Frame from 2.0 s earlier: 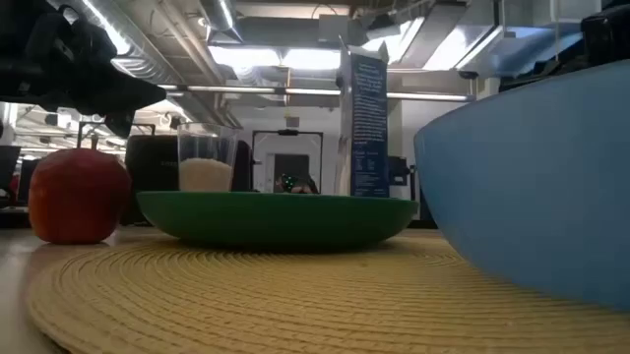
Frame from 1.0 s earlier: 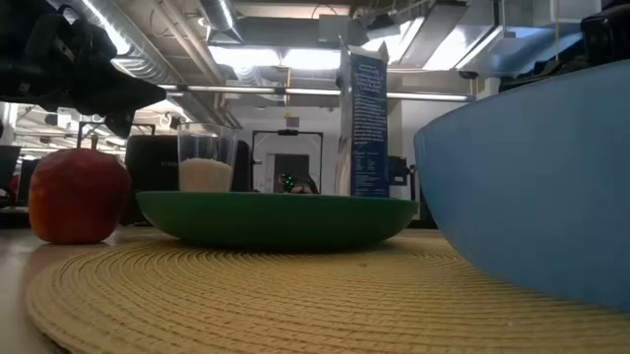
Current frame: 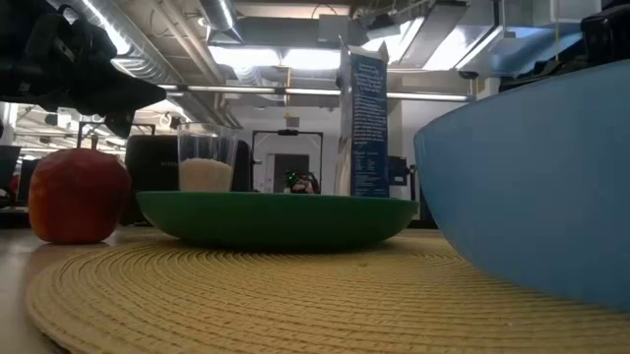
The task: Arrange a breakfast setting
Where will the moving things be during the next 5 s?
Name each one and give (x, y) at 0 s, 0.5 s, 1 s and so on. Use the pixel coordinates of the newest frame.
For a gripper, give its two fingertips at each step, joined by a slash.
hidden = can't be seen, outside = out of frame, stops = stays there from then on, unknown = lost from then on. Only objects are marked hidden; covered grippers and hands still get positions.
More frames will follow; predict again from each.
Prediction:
robot's left gripper: (165, 96)/(165, 95) (165, 96)/(165, 95) (165, 96)/(165, 95) (165, 96)/(165, 95) (165, 96)/(165, 95) (168, 60)/(168, 59) outside outside (382, 22)/(383, 22) (359, 60)/(360, 60) (343, 90)/(351, 93)
robot's right gripper: (502, 89)/(500, 88) (502, 89)/(500, 88) (502, 89)/(500, 88) (502, 89)/(500, 88) (502, 88)/(500, 88) (529, 5)/(526, 6) outside outside outside (427, 36)/(427, 34) (401, 55)/(400, 53)

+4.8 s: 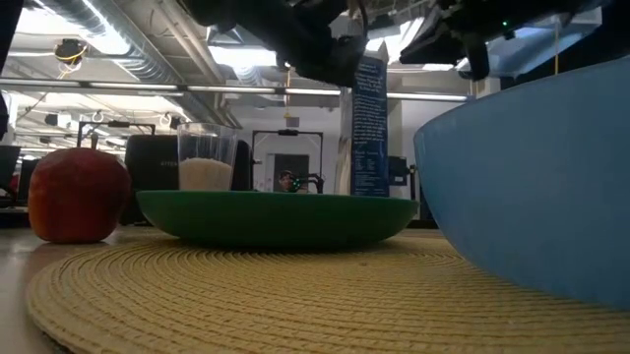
blue Frosted Flakes cereal box: (363, 142) (363, 142) (363, 142) (357, 143) (348, 144) (349, 144) (351, 145) (362, 143) stops
robot's left gripper: (353, 84)/(354, 84) (342, 97)/(359, 99) (343, 105)/(361, 105) (339, 109)/(355, 111) (330, 113)/(347, 116) (331, 116)/(342, 118) (326, 128)/(328, 129) (325, 134)/(325, 134) (320, 125)/(320, 125) (316, 128)/(316, 128) (313, 128)/(312, 130)
robot's right gripper: (400, 53)/(400, 51) (399, 72)/(399, 70) (386, 101)/(386, 99) (376, 97)/(376, 95) (366, 102)/(365, 100) (368, 104)/(368, 102) (381, 100)/(381, 98) (421, 95)/(420, 93) (437, 102)/(437, 100) (421, 117)/(421, 115) (415, 121)/(415, 119)

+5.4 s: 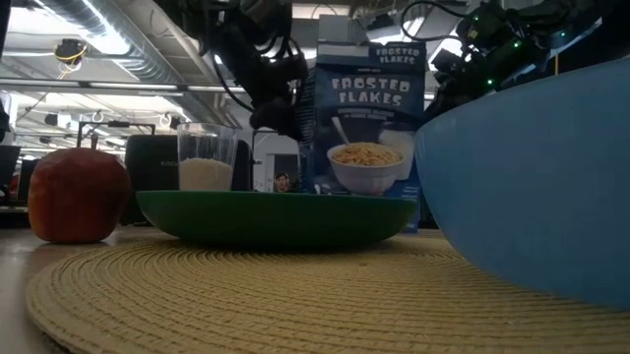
blue Frosted Flakes cereal box: (363, 139) (363, 138) (372, 139) (382, 141) (388, 143) (387, 143) (386, 143) (386, 143) (386, 143) (386, 143) (392, 143)
robot's left gripper: (303, 131)/(302, 139) (304, 138)/(304, 141) (325, 127)/(326, 125) (336, 130)/(341, 131) (318, 144)/(323, 148) (300, 112)/(305, 115) (297, 93)/(305, 92) (313, 104)/(320, 99) (302, 125)/(319, 118) (306, 153)/(318, 140) (320, 179)/(331, 167)
robot's right gripper: (415, 123)/(415, 122) (414, 122)/(414, 121) (419, 124)/(418, 123) (440, 119)/(439, 117) (445, 117)/(444, 116) (446, 118)/(445, 117) (450, 114)/(449, 113) (455, 106)/(454, 105) (465, 103)/(464, 102) stops

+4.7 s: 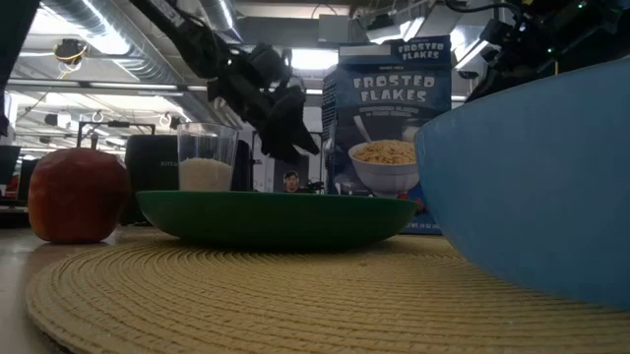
blue Frosted Flakes cereal box: (386, 143) (393, 143) (387, 143) (382, 143) (381, 142) (380, 141) (382, 141) (390, 134) (395, 123) (380, 67) (361, 34)
robot's left gripper: (308, 167)/(318, 154) (325, 177)/(334, 164) (331, 171)/(338, 160) (336, 172)/(343, 161) (344, 186)/(352, 176) (350, 181)/(352, 174) (350, 180)/(353, 177) (351, 173)/(355, 172) (349, 130)/(353, 126) (335, 82)/(337, 75) (285, 9)/outside
robot's right gripper: (466, 105)/(465, 104) (466, 110)/(465, 109) (450, 143)/(450, 142) (435, 150)/(435, 149) (429, 147)/(429, 146) (430, 147)/(430, 146) (436, 147)/(435, 146) (456, 128)/(455, 126) (491, 79)/(491, 78) (523, 64)/(523, 63) (496, 53)/(496, 53)

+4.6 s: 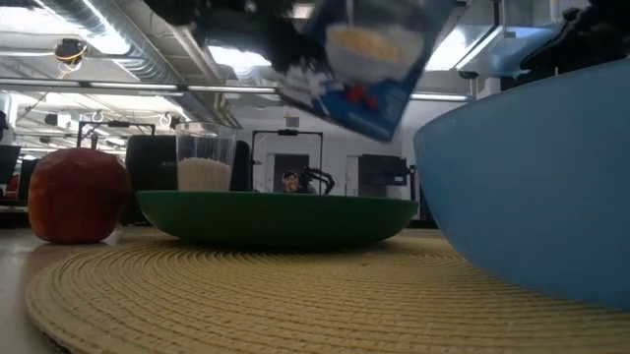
blue Frosted Flakes cereal box: (372, 41) (357, 31) (342, 20) (333, 12) (347, 11) (365, 11) (388, 15) (394, 10) (396, 11) (398, 18) (398, 17)
robot's left gripper: (323, 56)/(322, 47) outside outside outside outside outside outside outside outside outside outside
robot's right gripper: (521, 63)/(521, 62) (491, 60)/(491, 60) (486, 77)/(486, 76) (486, 93)/(486, 92) (486, 98)/(486, 97) (486, 100)/(486, 99) (486, 100)/(486, 99) (486, 104)/(486, 104) (486, 104)/(486, 103) (487, 110)/(487, 109) (487, 111)/(487, 110)

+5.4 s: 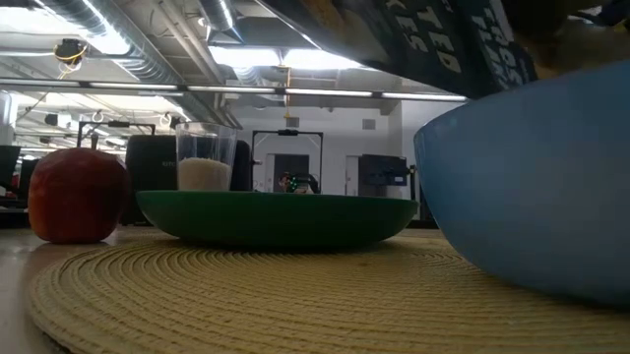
blue Frosted Flakes cereal box: (407, 13) (402, 13) (409, 12) (422, 10) (417, 11) (412, 13) (410, 14) (403, 15) (401, 15) (413, 13) (430, 11)

